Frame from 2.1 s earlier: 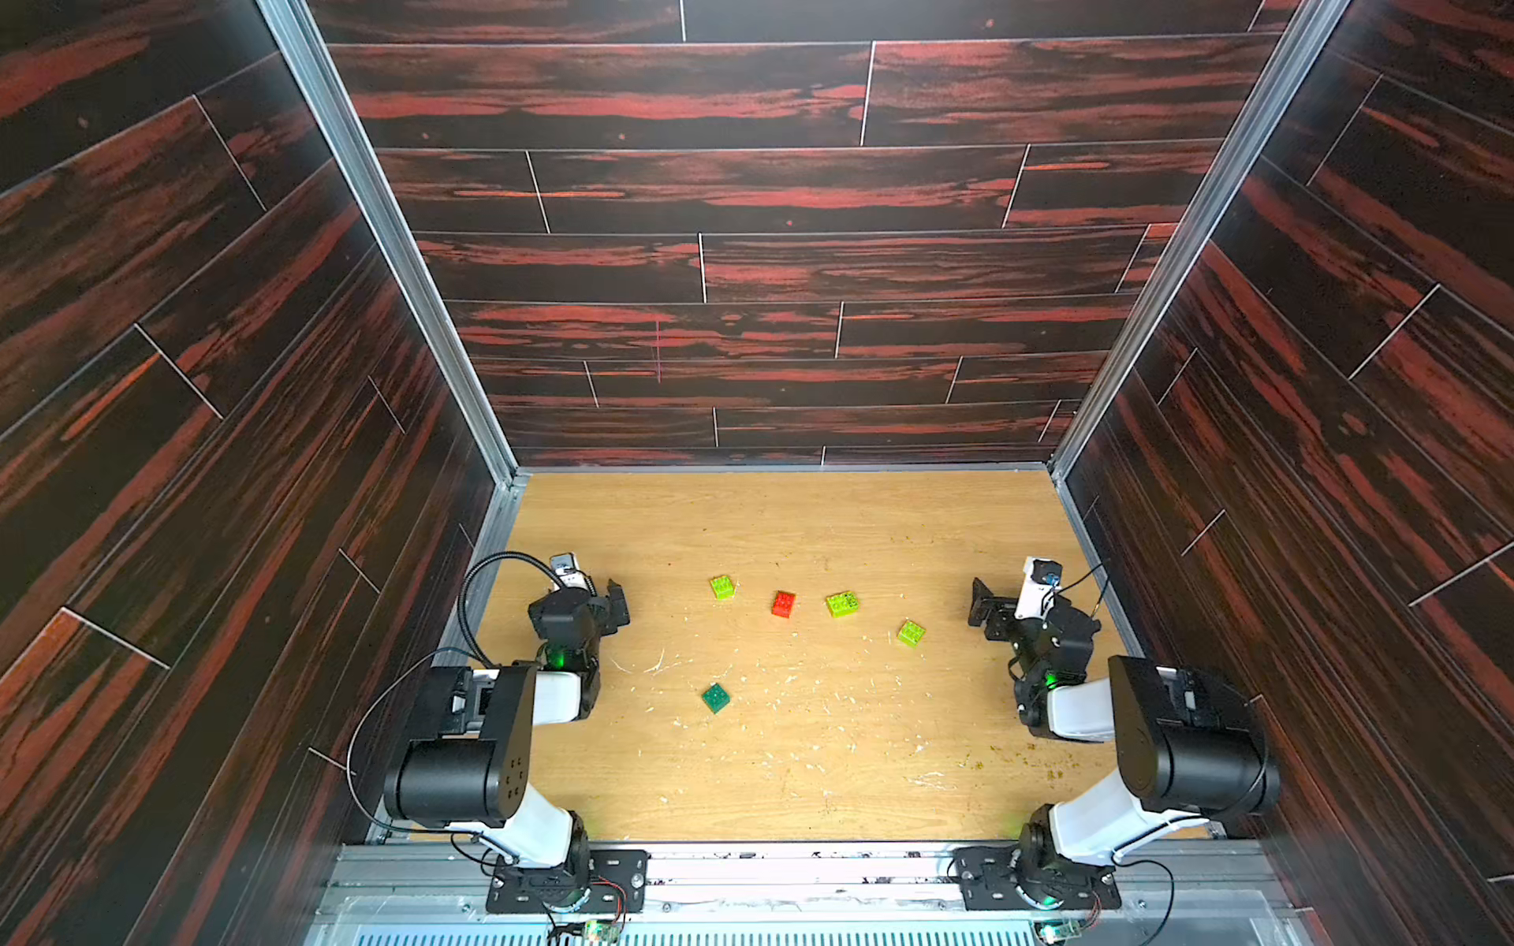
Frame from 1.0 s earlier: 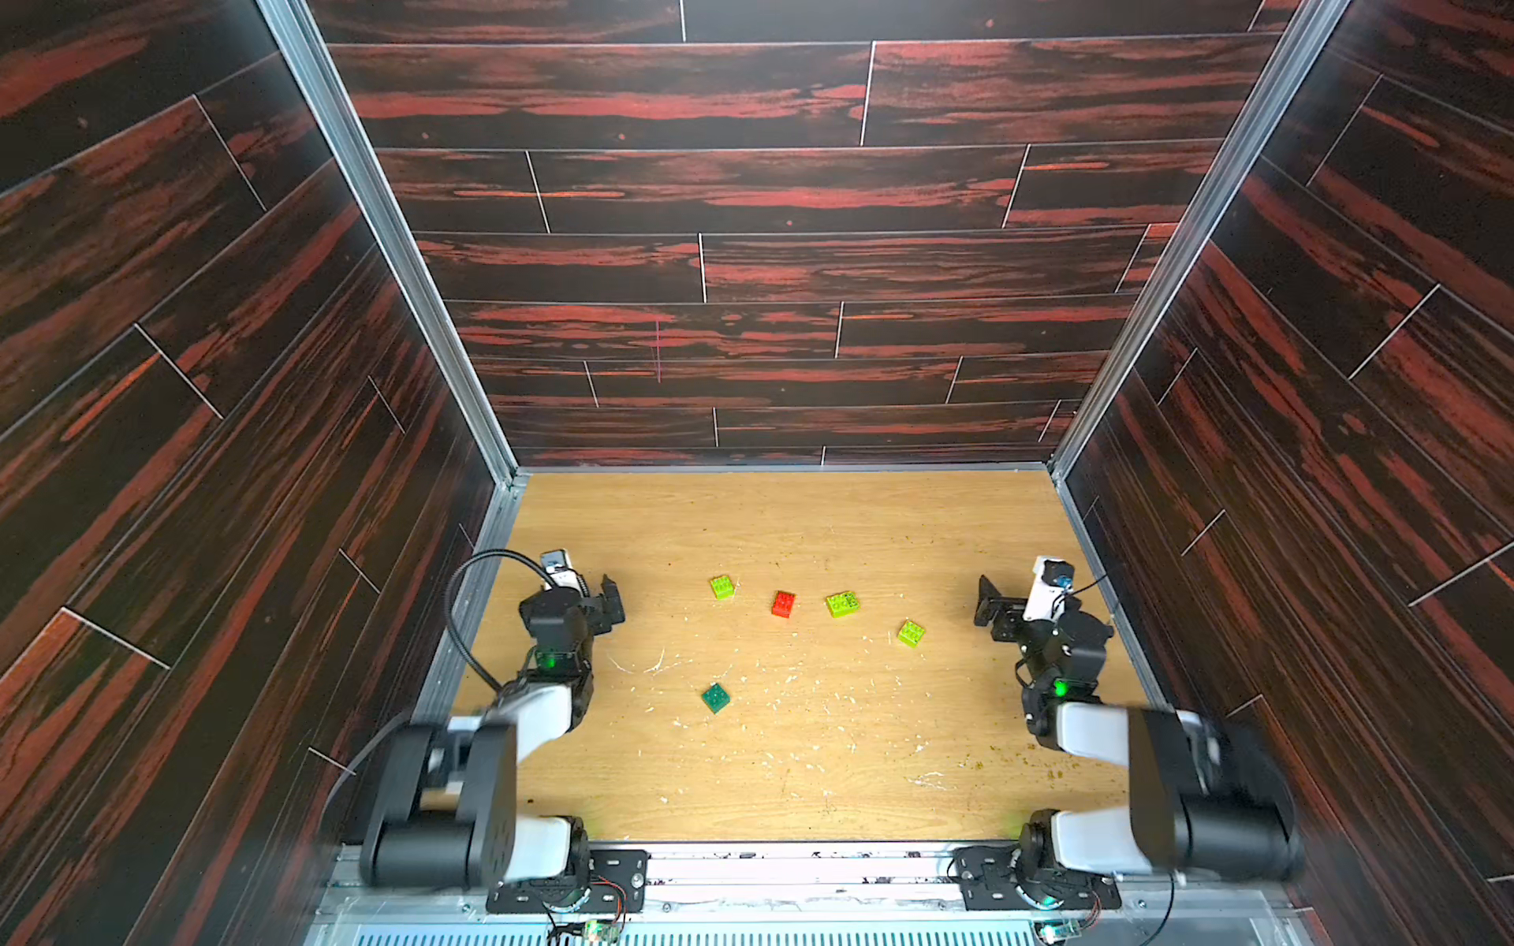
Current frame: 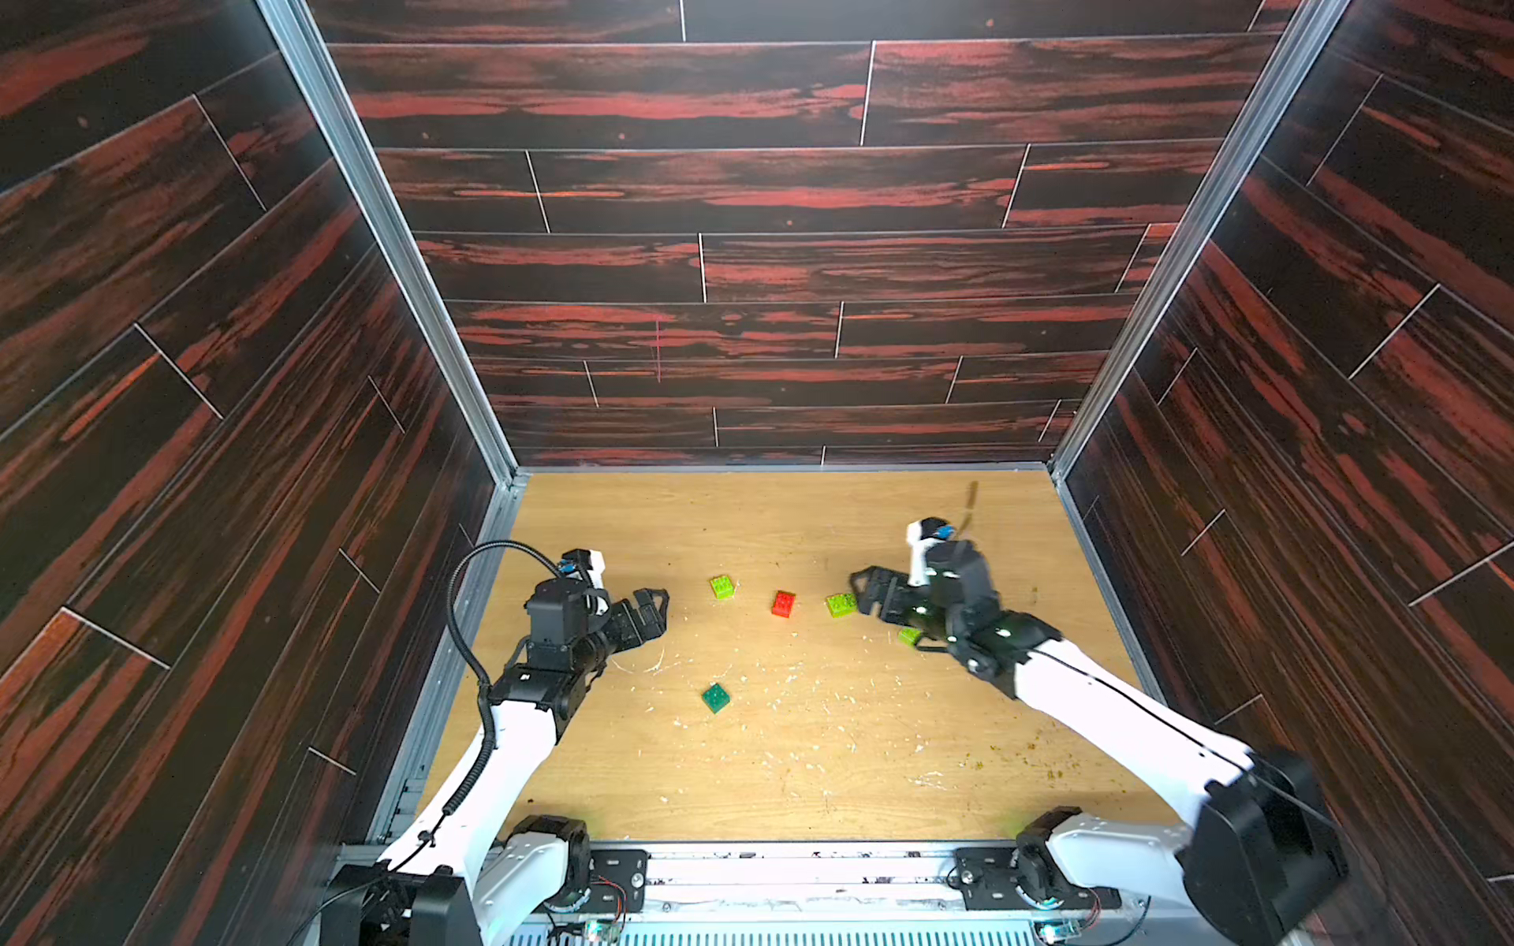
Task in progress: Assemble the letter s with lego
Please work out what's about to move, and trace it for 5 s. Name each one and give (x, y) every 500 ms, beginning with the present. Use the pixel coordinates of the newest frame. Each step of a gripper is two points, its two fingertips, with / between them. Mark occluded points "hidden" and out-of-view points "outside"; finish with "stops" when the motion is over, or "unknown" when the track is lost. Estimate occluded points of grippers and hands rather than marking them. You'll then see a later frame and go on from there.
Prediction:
red lego brick: (783, 603) (783, 603) hidden hidden hidden hidden (774, 639) (776, 646) stops
left gripper: (665, 624)/(662, 591) (669, 615)/(675, 582) (669, 613)/(677, 579) (669, 613)/(677, 579) (669, 613)/(677, 579) (669, 613)/(677, 580) (669, 614)/(677, 581) (672, 617)/(679, 584) (674, 620)/(682, 587) (680, 623)/(687, 592) (697, 628)/(710, 598)
right gripper: (861, 610)/(852, 577) (793, 610)/(793, 582) (774, 616)/(773, 591) (772, 623)/(764, 599) (773, 626)/(764, 603) (775, 635)/(769, 611) (777, 645)/(775, 622) (781, 658)/(781, 634) (784, 659)/(785, 635) (806, 643)/(814, 622) (883, 642)/(876, 623)

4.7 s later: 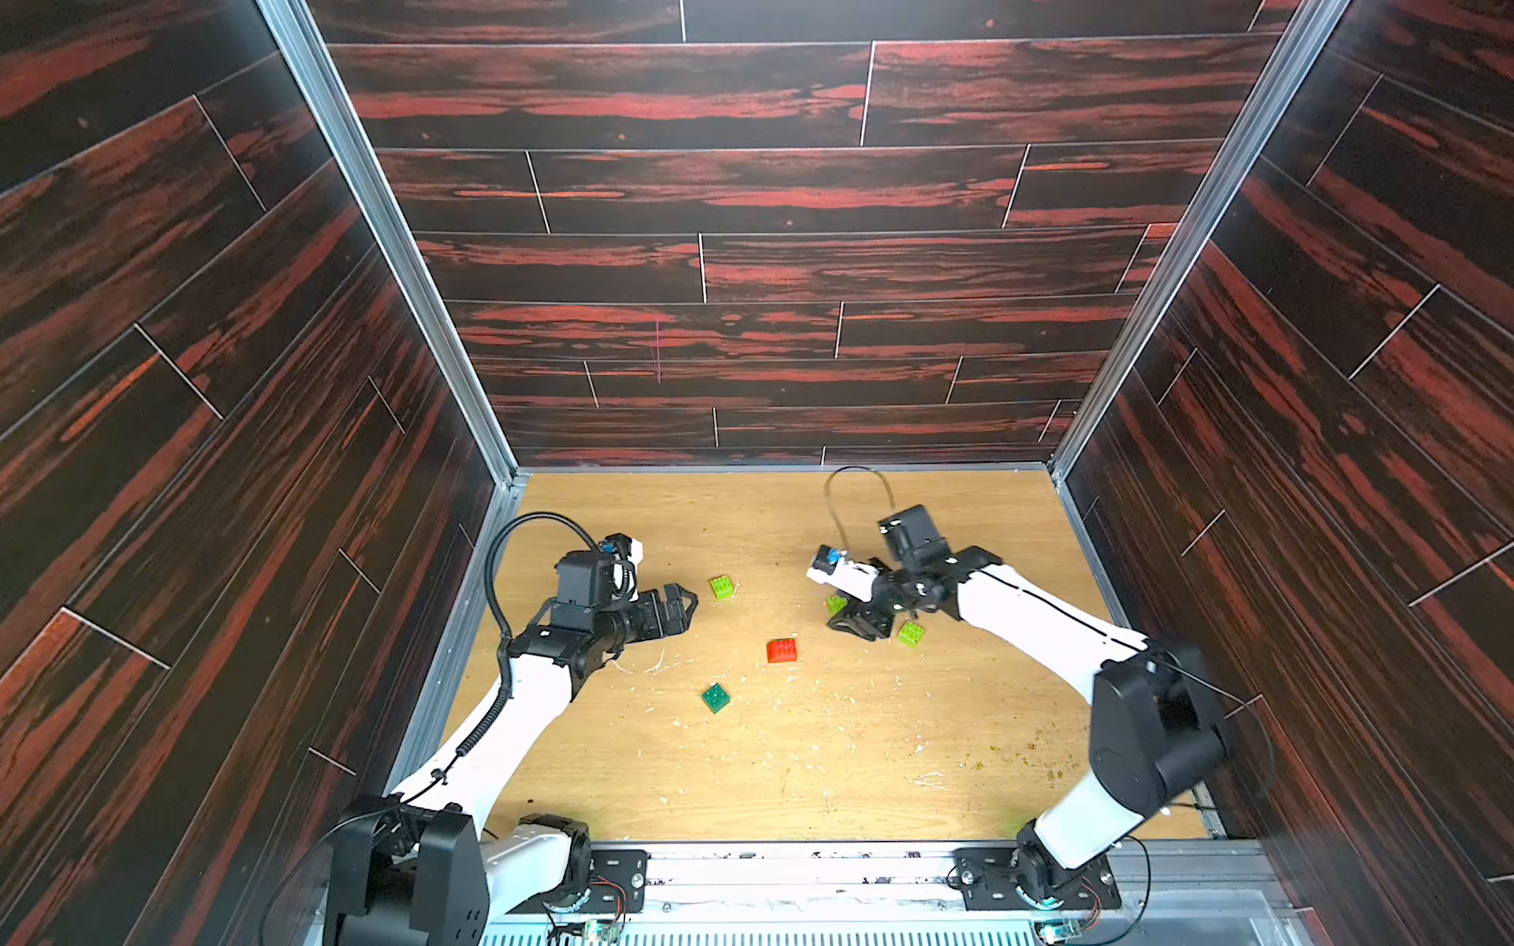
lime green lego brick: (908, 634) hidden hidden (908, 634) (908, 634) (868, 627) (818, 626) (800, 635) stops
left gripper: (686, 627)/(696, 594) (705, 629)/(719, 601) (708, 627)/(726, 601) (710, 628)/(727, 601) (710, 629)/(726, 601) (706, 631)/(720, 602) (699, 635)/(711, 604) stops
right gripper: (830, 627)/(842, 610) (918, 653)/(899, 631) (921, 653)/(902, 631) (918, 651)/(902, 630) (913, 648)/(903, 626) (869, 639)/(868, 616) (819, 638)/(822, 614) (803, 646)/(802, 623) (798, 645)/(796, 624) stops

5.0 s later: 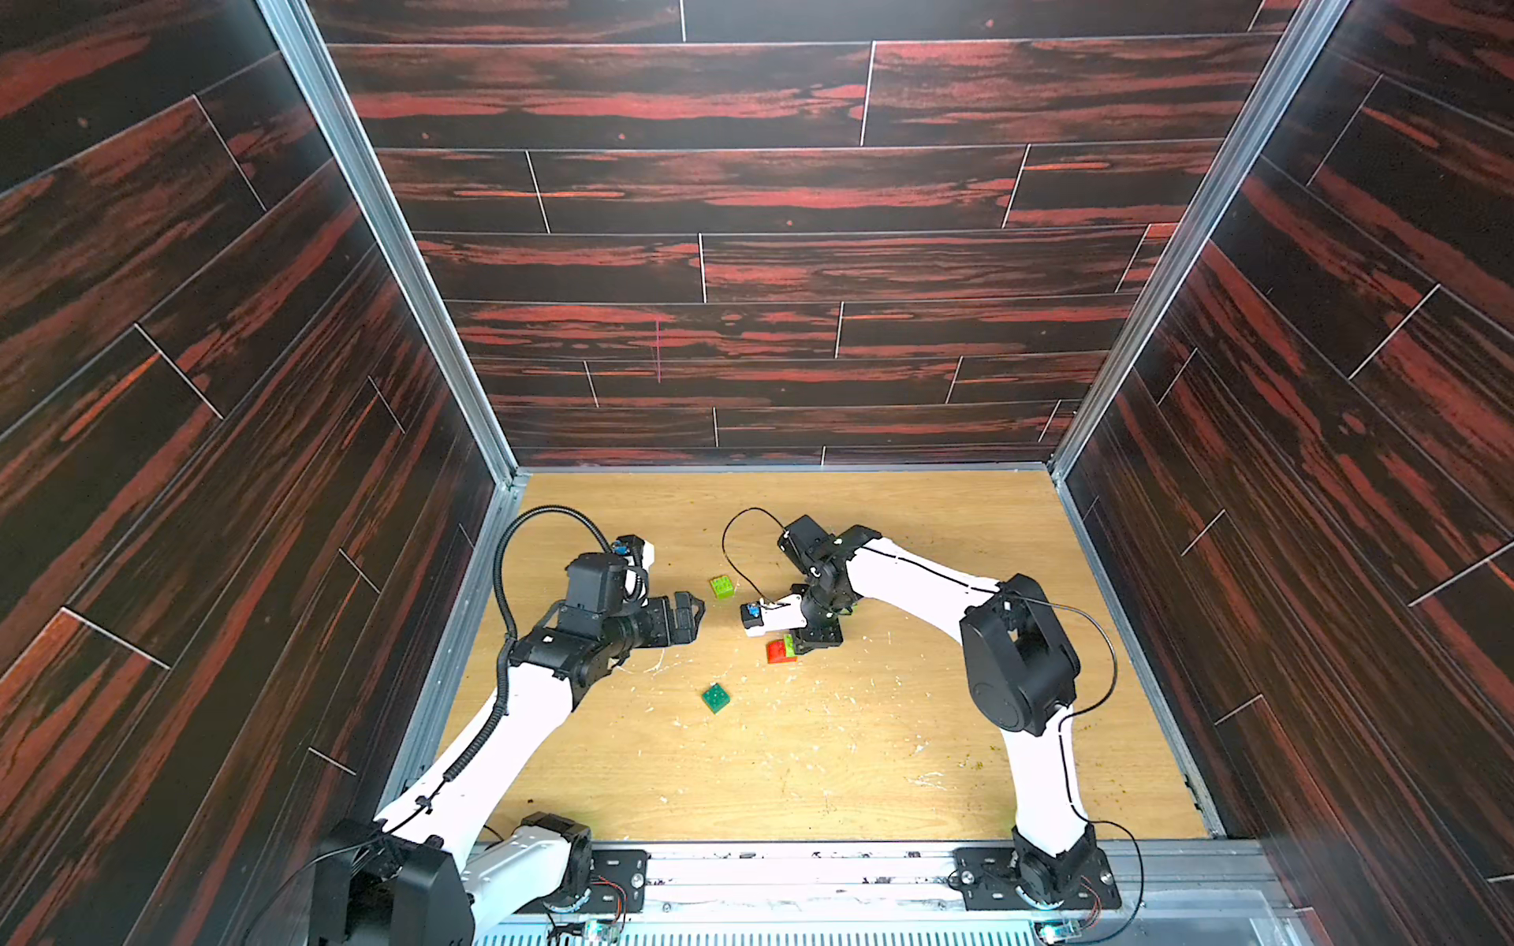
left gripper: (693, 636)/(705, 605) (693, 638)/(705, 605) (694, 639)/(706, 607) (695, 641)/(707, 610) (692, 639)/(704, 609) (691, 639)/(703, 608) (699, 622)/(708, 592) (728, 599)/(730, 570) (733, 598)/(748, 578) (722, 603)/(749, 590) (721, 602)/(743, 593)
right gripper: (797, 653)/(792, 631) (797, 653)/(792, 631) (798, 653)/(793, 631) (799, 653)/(794, 631) (797, 653)/(792, 631) (796, 656)/(791, 630) (810, 643)/(809, 619) (851, 645)/(835, 624) (875, 661)/(846, 636) stops

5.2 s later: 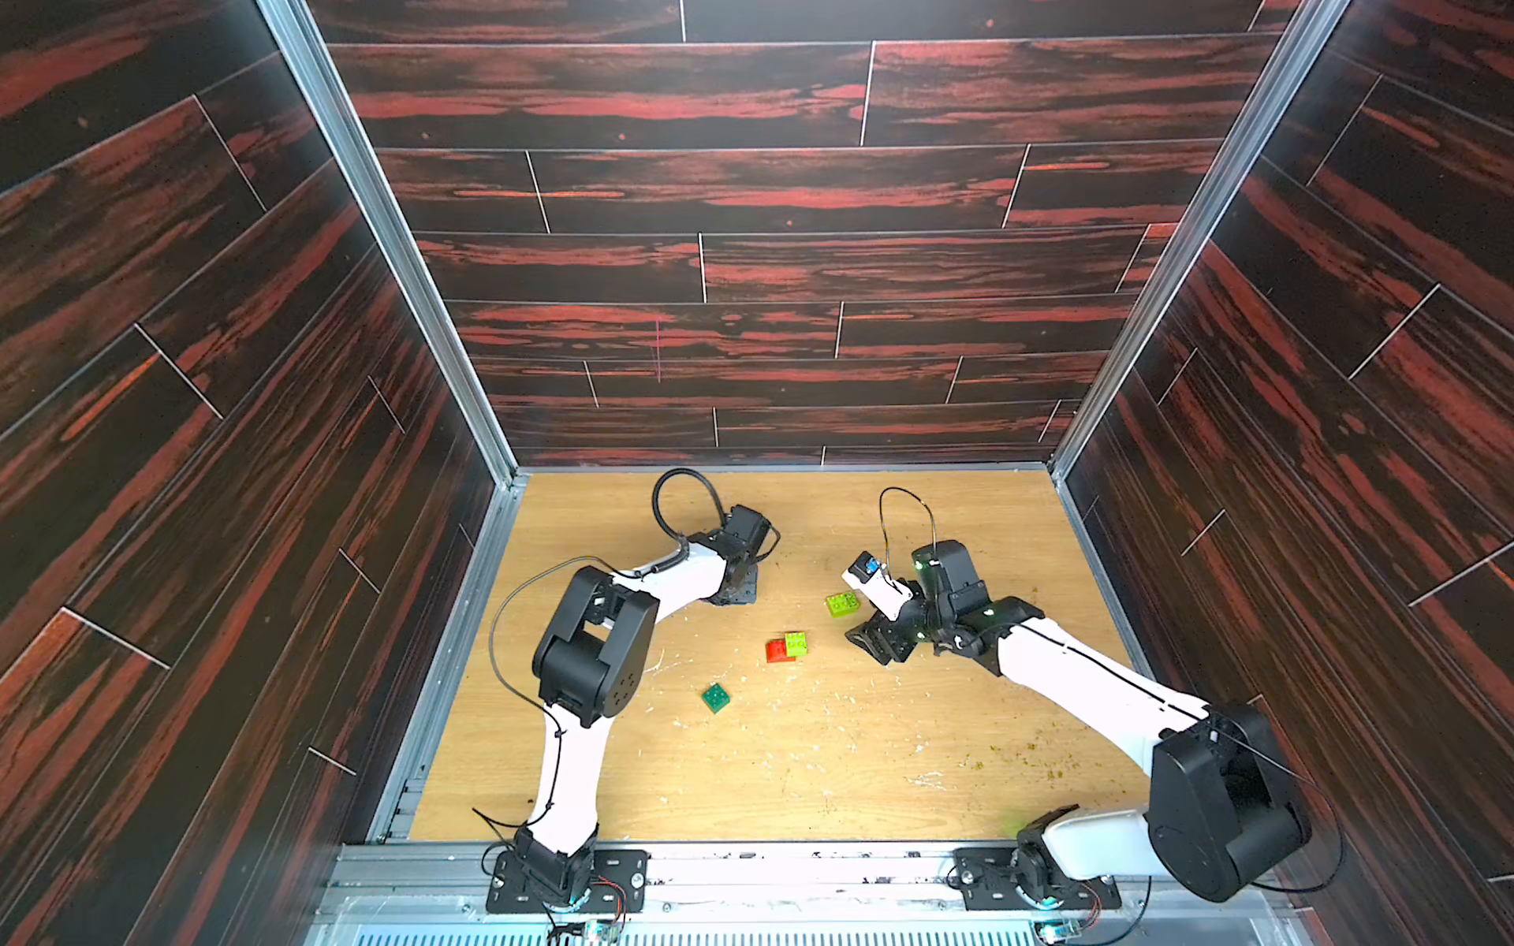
left gripper: (722, 601)/(740, 594) (722, 626)/(742, 615) (748, 642)/(770, 635) (766, 648)/(787, 640) stops

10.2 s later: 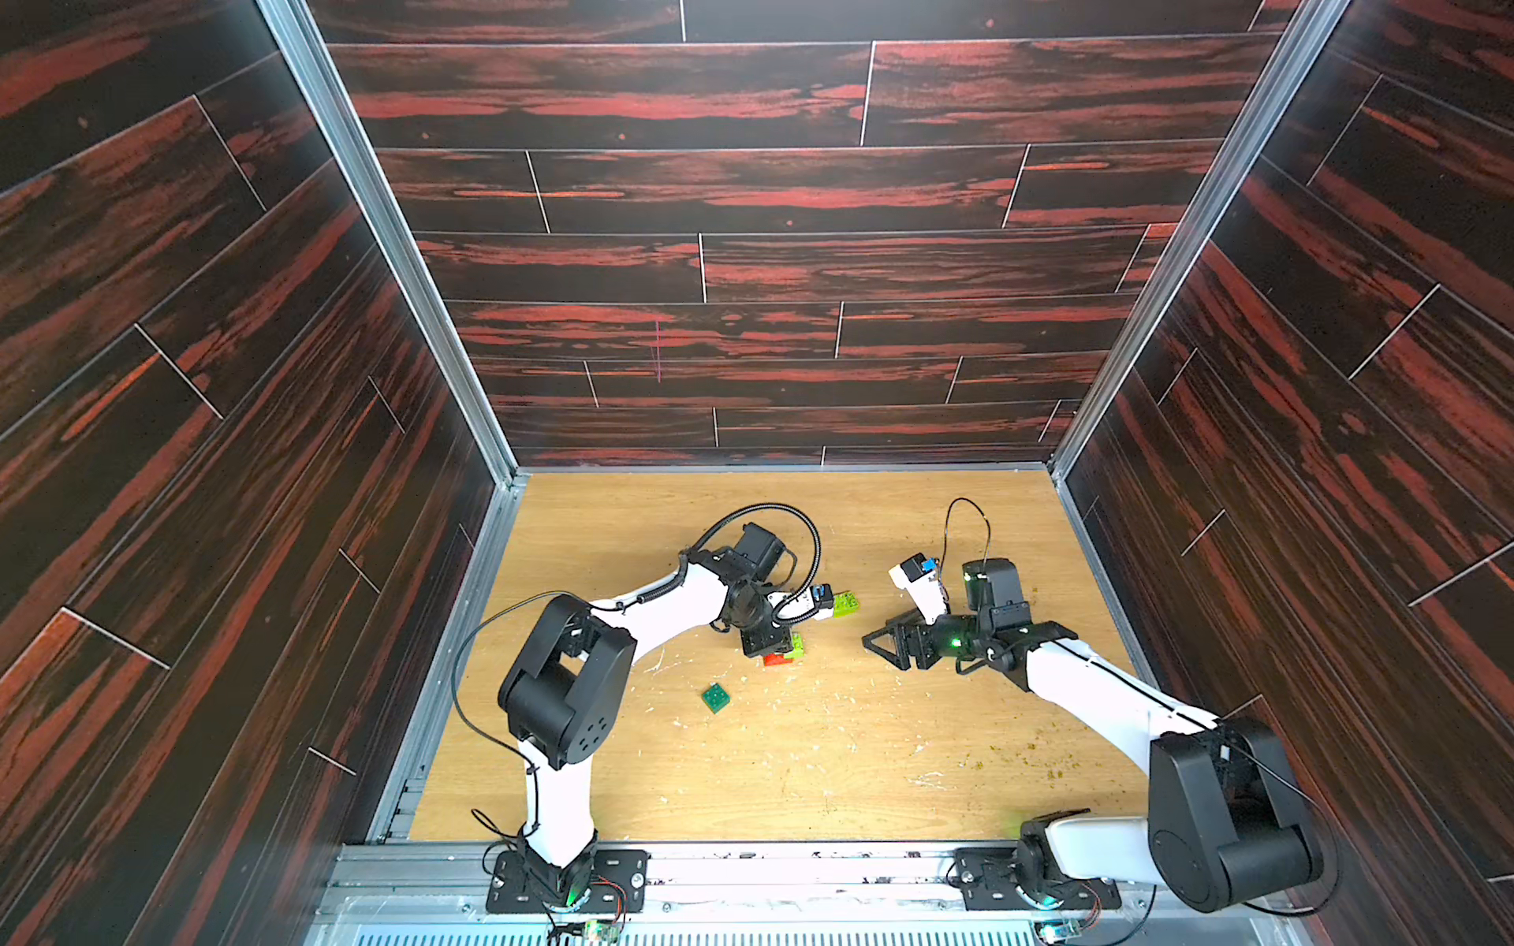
left gripper: (766, 653)/(788, 643) (769, 653)/(790, 643) (762, 657)/(792, 646) (720, 687)/(754, 677) (694, 706)/(729, 697) (691, 709)/(724, 702) (705, 700)/(731, 693) (714, 707)/(740, 702) stops

